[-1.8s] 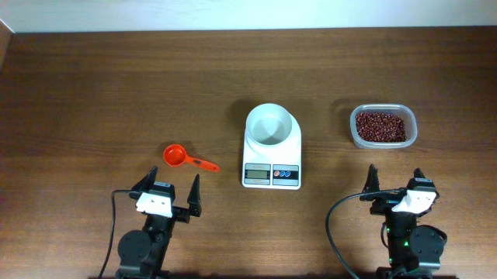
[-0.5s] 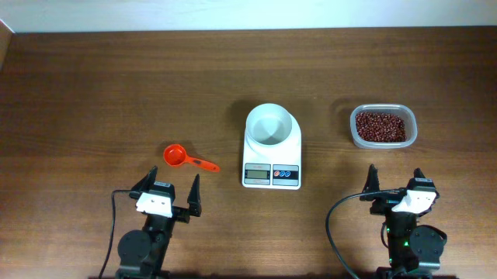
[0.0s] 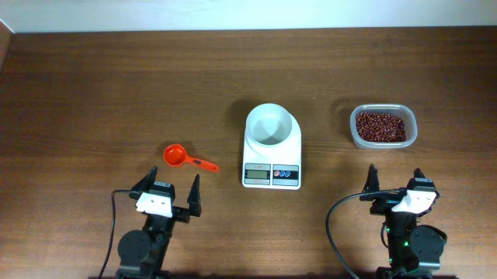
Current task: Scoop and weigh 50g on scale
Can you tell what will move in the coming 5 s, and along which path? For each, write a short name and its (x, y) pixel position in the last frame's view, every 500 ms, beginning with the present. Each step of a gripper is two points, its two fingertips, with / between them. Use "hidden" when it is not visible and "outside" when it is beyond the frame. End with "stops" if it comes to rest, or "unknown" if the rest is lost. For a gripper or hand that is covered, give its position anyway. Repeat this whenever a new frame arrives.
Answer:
robot's left gripper: (157, 167)/(197, 175) (149, 159)/(193, 168) (122, 151)/(172, 155) (162, 151)/(204, 165) (143, 177)/(173, 155) (165, 170)/(177, 155) (175, 160)/(175, 160) (163, 156)/(163, 156) (155, 158)/(155, 158) (162, 160)/(162, 160) (167, 159)/(167, 159)
robot's right gripper: (373, 166)/(415, 170) (373, 166)/(415, 170) (373, 166)/(415, 170) (373, 166)/(415, 170) (373, 166)/(415, 170) (373, 166)/(415, 170) (373, 166)/(415, 170) (373, 166)/(414, 170) (373, 166)/(414, 170) (373, 166)/(414, 170) (356, 168)/(392, 166)

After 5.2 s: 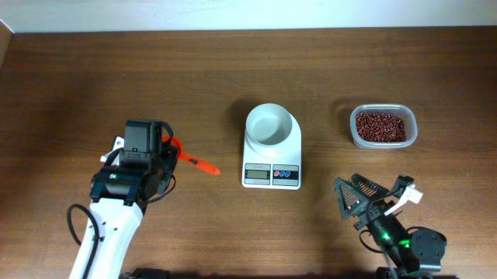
orange measuring scoop: (186, 155) (189, 158) (193, 164) (195, 173) (203, 181) (215, 186) (227, 189) (233, 189) (241, 192) (243, 193) (244, 197)
robot's left gripper: (167, 159)/(167, 159) (171, 163)/(171, 163) (174, 169)/(174, 169) (179, 181)/(179, 181) (191, 182)/(191, 182) (195, 186)/(195, 186) (210, 192)/(210, 192) (214, 195)/(214, 195) (223, 198)/(223, 198) (221, 207)/(225, 190) (215, 196)/(229, 168)
robot's right gripper: (338, 179)/(353, 175) (333, 169)/(345, 174) (301, 179)/(308, 181) (288, 183)/(298, 184) (289, 179)/(300, 181) (282, 184)/(294, 185) (248, 195)/(262, 191) (241, 195)/(246, 194) (243, 194)/(246, 194) stops

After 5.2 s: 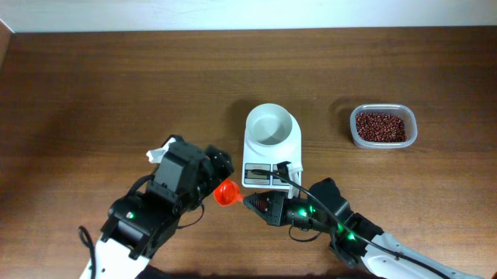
orange measuring scoop: (244, 199) (256, 200) (289, 184) (303, 173) (322, 162) (332, 157) (333, 157) (333, 157) (333, 157) (333, 157) (333, 162)
robot's left gripper: (204, 181)/(228, 156) (194, 178)/(224, 154) (212, 173)/(212, 173) (253, 182)/(253, 182) (267, 175)/(267, 175) (276, 170)/(276, 170) (280, 172)/(280, 172) (280, 173)/(280, 173) (278, 172)/(278, 172) (278, 174)/(278, 174) (245, 158)/(245, 158)
robot's right gripper: (246, 200)/(246, 200) (261, 200)/(261, 200) (296, 188)/(297, 188) (309, 178)/(309, 178) (336, 162)/(336, 162) (337, 161)/(338, 162) (338, 161)/(338, 161) (338, 161)/(338, 161) (338, 161)/(338, 161) (338, 161)/(338, 161) (336, 168)/(337, 168)

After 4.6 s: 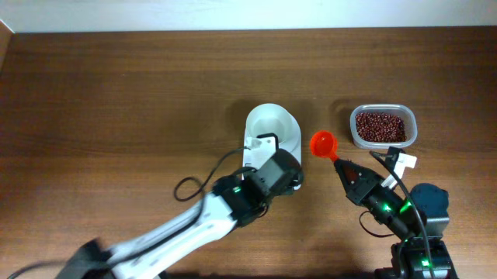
robot's left gripper: (279, 169)/(279, 169) (245, 158)/(245, 158) (265, 176)/(265, 176) (275, 171)/(275, 171) (278, 172)/(278, 172) (280, 173)/(280, 173) (280, 173)/(280, 173) (279, 172)/(279, 172) (278, 172)/(278, 172) (265, 152)/(265, 152) (231, 150)/(231, 150)

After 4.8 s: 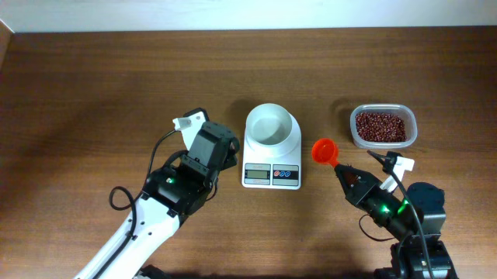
orange measuring scoop: (334, 163) (333, 166) (332, 169) (332, 170) (332, 170) (332, 170) (332, 170) (328, 173) (317, 175) (325, 153) (322, 158)
robot's left gripper: (217, 142)/(217, 142) (263, 174)/(263, 174) (277, 173)/(277, 173) (280, 171)/(280, 171) (279, 172)/(279, 172) (277, 172)/(277, 172) (248, 156)/(279, 160) (205, 154)/(242, 179) (197, 142)/(228, 179) (219, 151)/(239, 188) (216, 147)/(237, 184)
robot's right gripper: (338, 167)/(338, 167) (336, 170)/(336, 170) (336, 174)/(336, 174) (335, 174)/(335, 174) (335, 174)/(335, 174) (335, 174)/(335, 174) (335, 174)/(335, 174) (332, 176)/(332, 176) (321, 178)/(321, 178) (332, 158)/(332, 158) (362, 158)/(362, 158)

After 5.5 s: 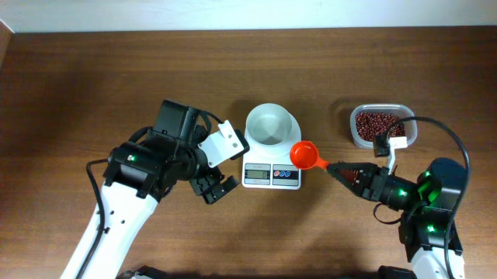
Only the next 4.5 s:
orange measuring scoop: (320, 162) (318, 168) (321, 163) (327, 152) (349, 139) (374, 157) hidden hidden (391, 134) (397, 134)
robot's right gripper: (329, 168)/(329, 168) (328, 174)/(328, 174) (331, 168)/(331, 168) (334, 158)/(334, 158) (352, 145)/(353, 145) (373, 164)/(374, 164) (397, 140)/(397, 140) (398, 135)/(398, 135) (382, 137)/(382, 137) (400, 137)/(401, 137)

